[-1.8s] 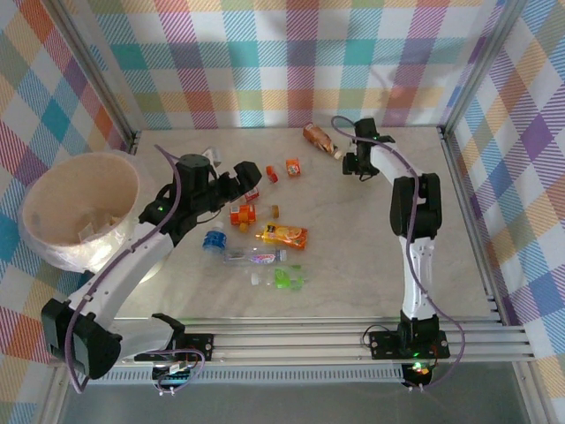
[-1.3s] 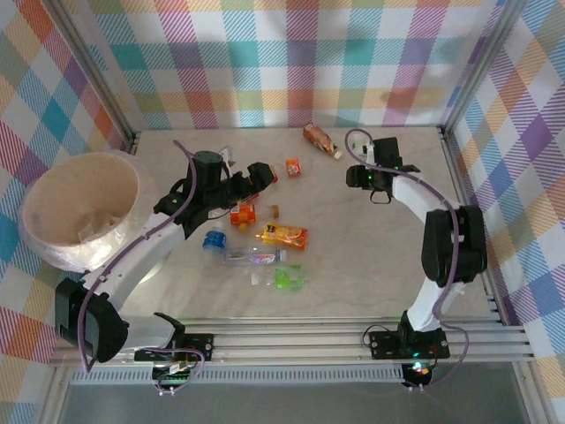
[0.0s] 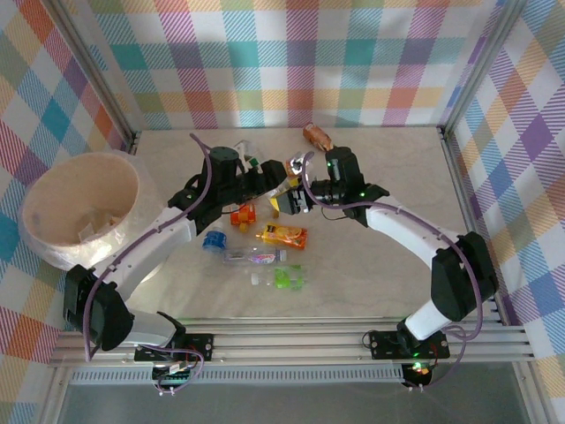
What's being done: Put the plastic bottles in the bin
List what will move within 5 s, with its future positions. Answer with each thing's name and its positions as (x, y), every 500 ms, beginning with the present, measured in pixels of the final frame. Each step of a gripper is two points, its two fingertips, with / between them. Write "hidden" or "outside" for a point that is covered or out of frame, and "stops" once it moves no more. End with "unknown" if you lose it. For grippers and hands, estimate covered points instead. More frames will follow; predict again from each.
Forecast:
clear bottle with dark green label: (266, 170) (258, 174) (250, 178) (211, 178) (137, 177) hidden hidden hidden hidden hidden hidden
robot's left gripper: (268, 181)/(286, 174) (266, 181)/(281, 175) (257, 181)/(272, 175) (213, 179)/(231, 174) (114, 166)/(139, 157) (50, 185)/(74, 172) (49, 217)/(70, 202) (48, 231)/(78, 208) (57, 219)/(93, 189) (137, 180)/(160, 158) (206, 176)/(232, 164)
robot's right gripper: (271, 198)/(279, 189) (270, 199)/(278, 189) (267, 209)/(280, 188) (275, 190)/(294, 166) (278, 180)/(300, 158) (278, 179)/(300, 158) (278, 178)/(300, 159) (282, 172)/(308, 158) (291, 173)/(319, 163) (311, 190)/(341, 188) (314, 224)/(342, 227)

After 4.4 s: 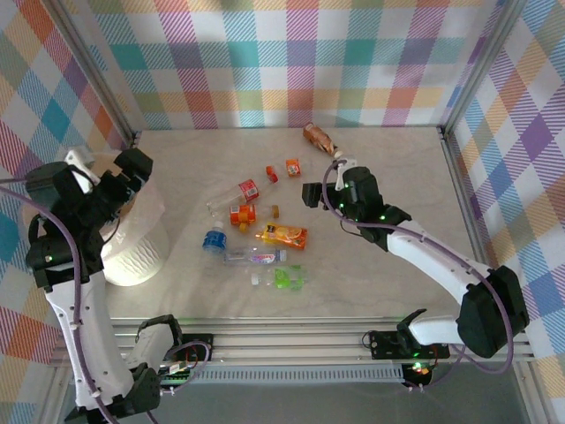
yellow-orange juice bottle: (276, 234) (276, 234) (275, 234) (274, 235) (273, 234) (274, 229) (286, 207) (288, 192) (281, 190) (273, 187) (251, 189)
robot's left gripper: (124, 184)/(148, 160) (196, 175)/(221, 162) (215, 178)/(242, 166) (200, 187)/(230, 176) (202, 194)/(232, 182) (206, 195)/(236, 184) (231, 183)/(256, 173) (265, 188)/(289, 181) (278, 185)/(299, 177) (272, 181)/(286, 176) (249, 180)/(264, 175)
robot's right gripper: (308, 183)/(338, 181) (315, 218)/(344, 220) (293, 246)/(315, 231) (292, 252)/(298, 226) (292, 250)/(295, 228) (294, 245)/(297, 229) (298, 229)/(307, 212) (296, 218)/(309, 209) (285, 219)/(296, 210) (276, 218)/(285, 209) (266, 214)/(279, 197)

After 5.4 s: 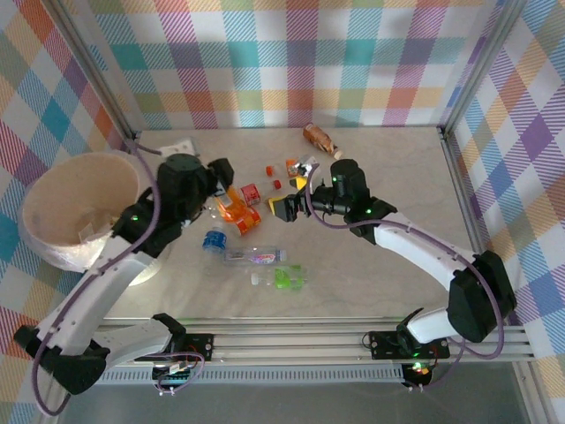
yellow-orange juice bottle: (222, 192) (129, 182) (112, 193) (108, 207) (106, 215) (108, 215) hidden (108, 215) (108, 215) (108, 215) hidden
blue-label water bottle: (214, 243) (214, 243) (214, 243) (214, 243) (214, 243) (214, 243) (214, 243) (214, 243) (214, 242) (216, 241) (190, 204)
robot's left gripper: (205, 171)/(223, 166) (92, 155)/(117, 145) (66, 181)/(87, 169) (71, 202)/(95, 188) (72, 200)/(109, 177) (126, 175)/(162, 158) (210, 166)/(245, 161) (202, 225)/(235, 226) (200, 243)/(227, 243) (208, 242)/(228, 242) (209, 216)/(228, 215)
robot's right gripper: (271, 198)/(291, 180) (275, 186)/(299, 170) (283, 188)/(308, 173) (288, 189)/(315, 176) (292, 188)/(320, 178) (300, 197)/(329, 188) (315, 208)/(344, 200) (323, 218)/(353, 211) (322, 220)/(351, 213) (320, 220)/(350, 213) (294, 224)/(316, 208)

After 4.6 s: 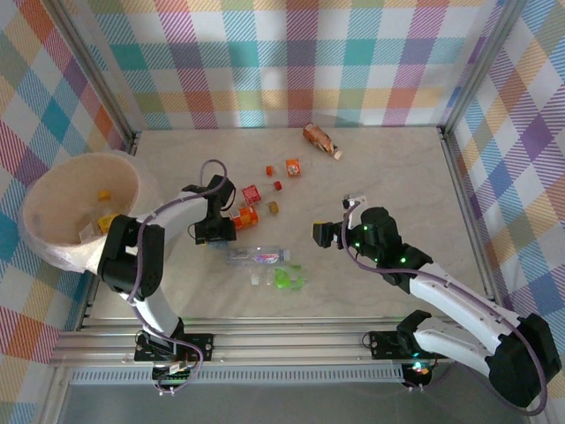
blue-label water bottle: (216, 240) (183, 195) (150, 151) (131, 124) hidden hidden (81, 223) stops
robot's left gripper: (208, 240)/(227, 240) (211, 208)/(231, 207) (178, 149)/(201, 145) (74, 140)/(102, 128) (10, 186)/(35, 168) (19, 206)/(42, 189) (18, 209)/(50, 182) (84, 179)/(112, 151) (183, 163)/(206, 144) (192, 165)/(216, 146) (193, 167)/(218, 150)
robot's right gripper: (317, 221)/(345, 213) (285, 222)/(306, 203) (270, 207)/(290, 184) (270, 207)/(290, 185) (269, 206)/(289, 183) (269, 207)/(288, 183) (268, 208)/(287, 184) (268, 229)/(284, 204) (282, 267)/(290, 238) (294, 292)/(294, 263) (297, 293)/(293, 273)

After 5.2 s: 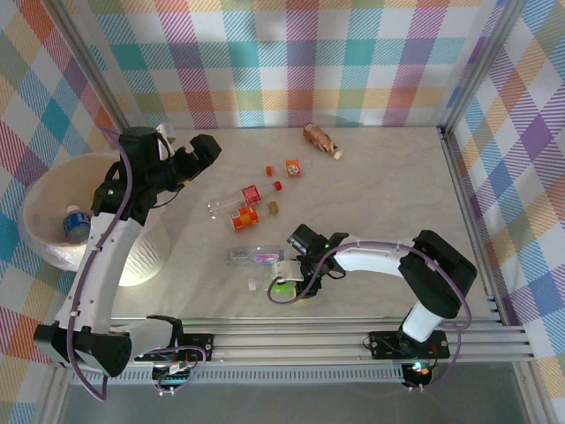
lime-green-label bottle: (279, 283) (270, 242) (293, 192) (289, 185) (276, 180) (229, 179) (182, 177) (122, 174) (76, 183) (70, 192) (87, 199)
robot's left gripper: (194, 167)/(218, 150) (198, 170)/(221, 153) (240, 180)/(265, 172) (275, 186)/(300, 183) (288, 184)/(303, 183) (270, 181)/(287, 180) (193, 166)/(214, 162) (96, 161)/(118, 149) (37, 178)/(56, 160) (40, 197)/(51, 171) (43, 194)/(51, 155)
robot's right gripper: (296, 290)/(293, 274) (279, 255)/(284, 238) (291, 217)/(304, 207) (289, 213)/(301, 203) (281, 206)/(293, 197) (274, 212)/(294, 194) (284, 195)/(310, 180) (291, 186)/(320, 173) (289, 189)/(317, 174) (288, 191)/(316, 174) (297, 187)/(327, 176)

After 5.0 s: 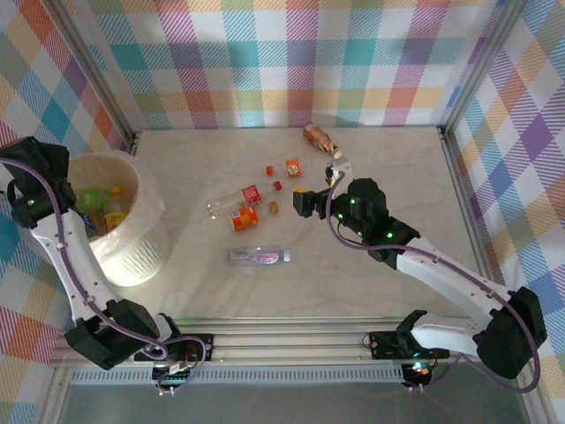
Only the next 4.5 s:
brown drink bottle: (321, 140) (321, 140) (321, 140) (321, 140) (321, 141) (320, 141) (319, 141) (319, 155) (319, 168) (319, 179)
robot's left gripper: (43, 194)/(51, 155) (89, 158)/(103, 123) (186, 141)/(210, 118) (248, 172)/(278, 159) (235, 201)/(263, 187) (227, 199)/(255, 185) (226, 199)/(256, 186) (238, 196)/(267, 186) (256, 191)/(283, 184) (271, 187)/(295, 181)
robot's right gripper: (297, 187)/(327, 176) (298, 180)/(328, 177) (316, 178)/(344, 177) (319, 164)/(344, 153) (327, 146)/(349, 137) (326, 159)/(343, 149) (325, 159)/(337, 150) (331, 160)/(337, 155) (338, 180)/(345, 178) (316, 207)/(321, 207)

